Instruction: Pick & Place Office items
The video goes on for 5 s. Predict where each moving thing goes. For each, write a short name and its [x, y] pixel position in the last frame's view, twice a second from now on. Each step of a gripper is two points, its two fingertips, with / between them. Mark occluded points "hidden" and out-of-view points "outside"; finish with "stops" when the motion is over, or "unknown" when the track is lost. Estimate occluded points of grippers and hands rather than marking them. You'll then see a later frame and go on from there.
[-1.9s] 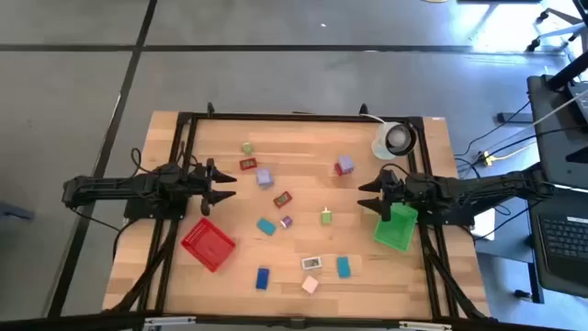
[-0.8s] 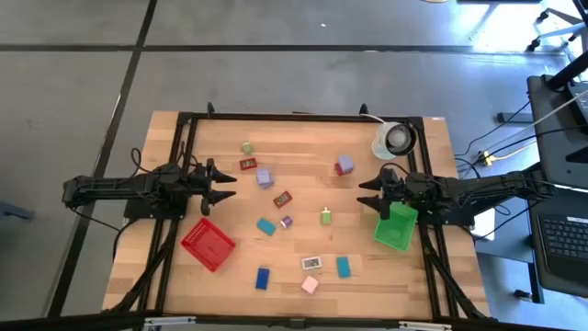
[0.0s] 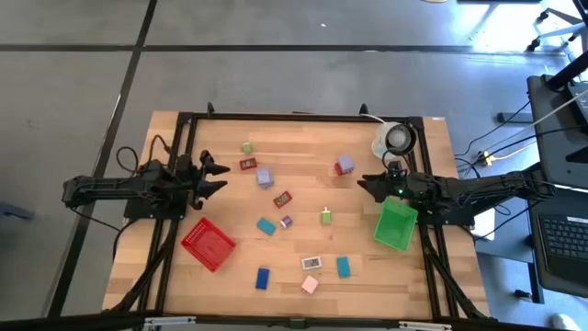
lavender cube: [345, 163] [345, 163] [345, 163] [345, 163] [345, 163] [345, 163] [345, 163] [346, 163] [351, 168] [371, 192] [390, 217]
robot's left gripper: [230, 169]/[227, 181] [219, 154]/[215, 165] [215, 142]/[216, 152] [215, 141]/[215, 150] [220, 147]/[219, 155] [221, 148]/[219, 156] [220, 147]/[219, 155] [221, 150]/[219, 159] [222, 151]/[219, 160] [220, 144]/[219, 151] [220, 144]/[219, 151]
robot's right gripper: [357, 181]/[362, 177] [364, 162]/[367, 159] [360, 154]/[366, 146] [336, 153]/[352, 146] [330, 161]/[350, 152] [334, 164]/[352, 156] [337, 161]/[351, 155] [338, 162]/[349, 157] [336, 163]/[346, 158] [378, 207]/[389, 201] [388, 224]/[400, 220]

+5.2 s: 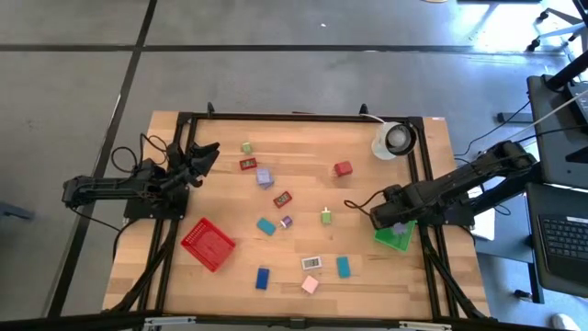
red cube: [343, 168] [343, 168] [343, 168] [343, 168] [343, 169] [344, 171] [345, 173] [344, 166] [360, 223] [397, 234] hidden
robot's right gripper: [388, 221]/[401, 217] [381, 215]/[399, 210] [348, 175]/[366, 172] [338, 169]/[357, 164] [335, 167]/[353, 162] [336, 173]/[349, 169] [329, 174]/[343, 170] [333, 169]/[344, 162] [351, 241]/[354, 229] [391, 234]/[404, 224] [391, 231]/[404, 222]

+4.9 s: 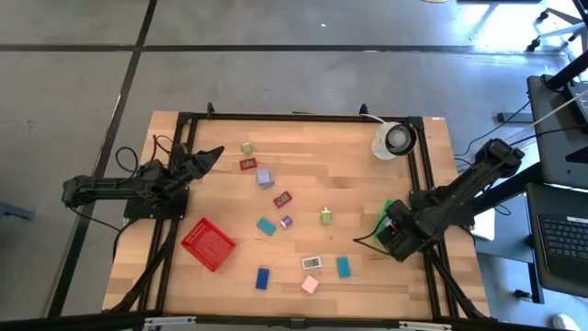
small red staple box: [248, 164] [248, 164] [248, 164] [248, 164] [248, 164] [248, 164] [248, 164] [251, 157] [257, 147] [259, 160] [260, 189]
robot's left gripper: [224, 148]/[223, 150] [228, 153]/[227, 156] [232, 155]/[234, 163] [239, 164]/[245, 177] [239, 159]/[246, 170] [243, 158]/[248, 170] [246, 162]/[251, 172] [249, 163]/[253, 169] [253, 143]/[258, 148] [264, 153]/[266, 160] [264, 187]/[264, 194]
robot's right gripper: [392, 229]/[405, 220] [388, 233]/[404, 223] [387, 228]/[407, 217] [367, 208]/[388, 201] [365, 202]/[385, 192] [364, 190]/[383, 177] [364, 186]/[383, 173] [364, 185]/[383, 173] [359, 182]/[378, 170] [345, 172]/[365, 162] [345, 168]/[365, 157]

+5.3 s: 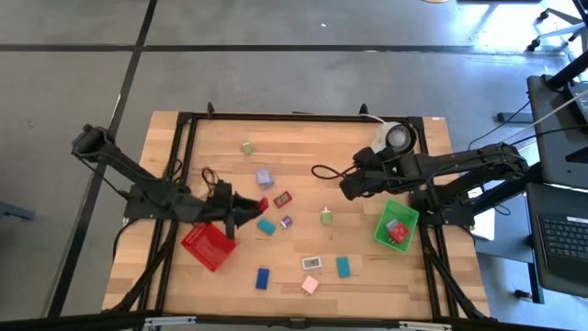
small red staple box: [260, 206] [230, 241] [218, 246] hidden [215, 250] stops
robot's left gripper: [261, 206]/[262, 212] [224, 239]/[230, 245] [212, 244]/[220, 250] [205, 246]/[217, 254] [230, 202]/[241, 208] [234, 150]/[247, 151] [241, 147]/[253, 147] [241, 149]/[253, 149] [246, 148]/[252, 149] [263, 135]/[269, 137] [279, 123]/[284, 129]
robot's right gripper: [345, 174]/[363, 161] [345, 180]/[362, 164] [345, 180]/[361, 164] [345, 180]/[360, 163] [341, 172]/[357, 156] [336, 154]/[354, 142] [335, 142]/[354, 133] [340, 135]/[359, 123] [340, 135]/[358, 124] [339, 136]/[357, 126] [317, 125]/[332, 120]

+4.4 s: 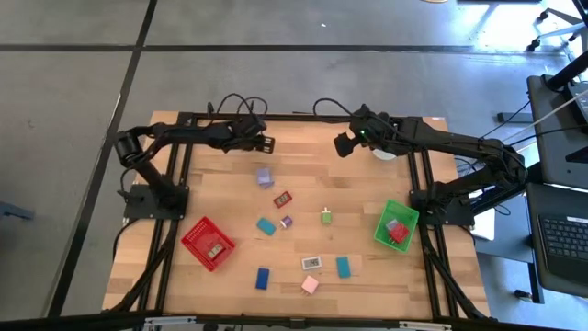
small light green sharpener: hidden hidden [286, 125] [286, 126] [287, 127] [288, 128] [294, 126] [322, 130] hidden hidden hidden
robot's left gripper: [258, 140]/[264, 142] [279, 124]/[284, 130] [284, 123]/[289, 130] [287, 128]/[291, 135] [286, 128]/[291, 135] [286, 127]/[292, 136] [282, 123]/[291, 136] [279, 126]/[288, 139] [276, 131]/[285, 144] stops
robot's right gripper: [339, 136]/[357, 126] [320, 130]/[336, 124] [306, 124]/[319, 122] [283, 131]/[293, 128] [284, 132]/[291, 129] [284, 131]/[287, 129] [290, 129]/[294, 127] [312, 157]/[316, 154] [365, 195]/[370, 191] [394, 212]/[400, 209] [391, 215]/[397, 212]

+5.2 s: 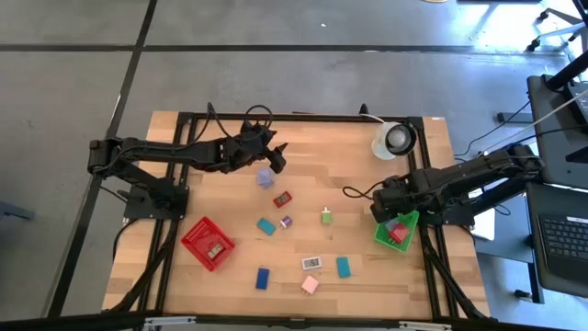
robot's left gripper: [277, 133]/[288, 144] [282, 142]/[291, 152] [274, 150]/[283, 160] [257, 159]/[271, 165] [256, 172]/[271, 173] [255, 174]/[270, 174] [255, 172]/[270, 171] [258, 176]/[273, 174] [258, 173]/[272, 172] [259, 172]/[270, 171] [268, 161]/[278, 163]
robot's right gripper: [390, 213]/[397, 211] [389, 213]/[398, 210] [386, 213]/[401, 206] [373, 207]/[389, 199] [360, 189]/[376, 180] [358, 183]/[372, 174] [358, 183]/[372, 173] [358, 181]/[372, 170] stops

